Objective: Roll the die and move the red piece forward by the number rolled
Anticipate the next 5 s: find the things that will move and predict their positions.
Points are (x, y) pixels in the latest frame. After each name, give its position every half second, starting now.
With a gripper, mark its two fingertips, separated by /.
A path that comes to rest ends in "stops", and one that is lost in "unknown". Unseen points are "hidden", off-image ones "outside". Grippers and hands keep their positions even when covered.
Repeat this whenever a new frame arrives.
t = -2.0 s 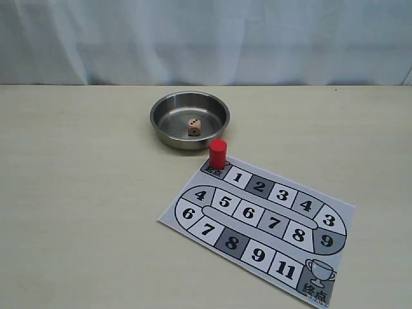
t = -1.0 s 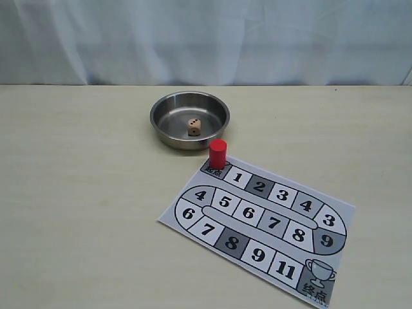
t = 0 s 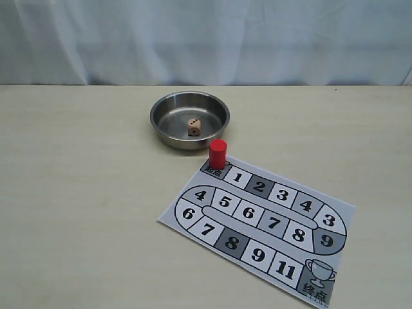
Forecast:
black robot gripper: outside outside (56, 106)/(68, 92) (138, 99)/(148, 88) (184, 107)/(190, 98) (199, 111)/(205, 104) (204, 121)/(210, 113) (205, 124)/(209, 116) (206, 128)/(206, 116) (207, 129)/(205, 117) (208, 133)/(205, 124)

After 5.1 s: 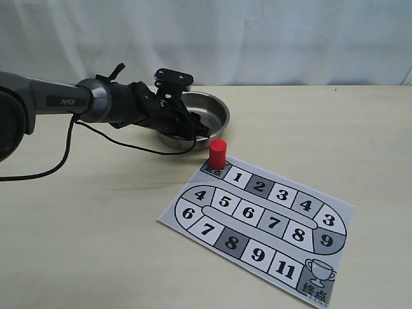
black robot gripper: (209, 133)/(205, 126) (207, 121)/(205, 116) (211, 110)/(208, 102) (214, 113)/(210, 100) (215, 116)/(210, 103) (208, 123)/(206, 110) (208, 126)/(204, 116) (192, 127)/(187, 119) (149, 133)/(145, 126) (97, 173)/(90, 165) (91, 184)/(83, 173)

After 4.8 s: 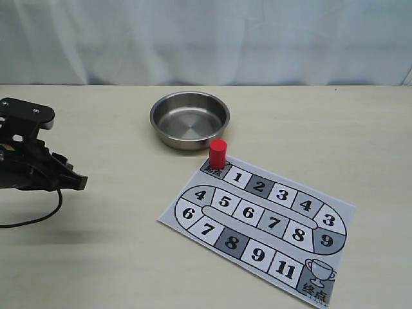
black robot gripper: (85, 184)/(77, 176) (99, 183)/(93, 169) (112, 183)/(110, 164) (117, 186)/(126, 169) (98, 196)/(119, 178) (81, 206)/(108, 189) (84, 208)/(111, 194) (98, 197)/(124, 187) (152, 190)/(150, 172) (198, 172)/(188, 151) (219, 147)/(210, 131)

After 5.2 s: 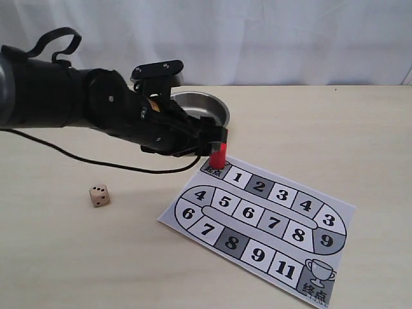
red cylindrical game piece: (218, 154) (218, 154) (218, 154) (218, 154) (218, 154) (218, 154) (221, 154) (230, 160) (239, 166) (243, 151) (257, 174)
black robot gripper: (225, 137)/(214, 122) (244, 141)/(233, 128) (258, 144)/(248, 132) (256, 146)/(246, 133) (255, 147)/(245, 134) (253, 146)/(243, 136) (250, 143)/(241, 138) (260, 155)/(250, 150) (270, 168)/(260, 161) (275, 152)/(265, 145) (291, 180)/(280, 170)

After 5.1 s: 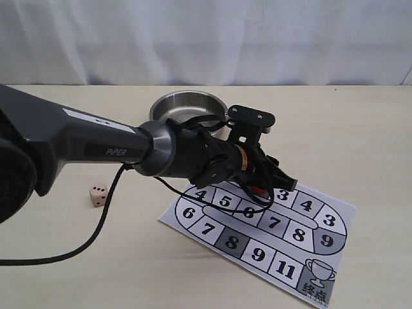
red cylindrical game piece: (260, 179) hidden hidden hidden hidden (285, 187) stops
black robot gripper: (294, 186)/(283, 176) (312, 179)/(301, 168) (318, 192)/(306, 180) (312, 206)/(302, 187) (311, 210)/(303, 184) (313, 201)/(311, 179) (271, 180)/(282, 166) (171, 166)/(203, 163) (84, 166)/(123, 154) (19, 176)/(56, 143) (5, 117)/(23, 106)

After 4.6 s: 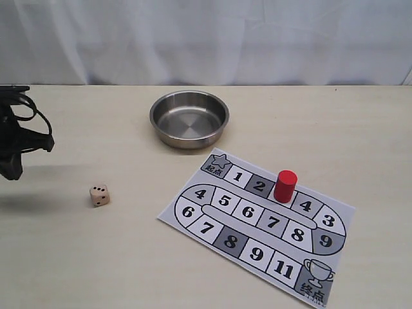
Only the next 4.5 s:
black robot gripper: (14, 177)/(51, 144) (3, 102)/(16, 97) outside outside outside outside outside outside outside outside

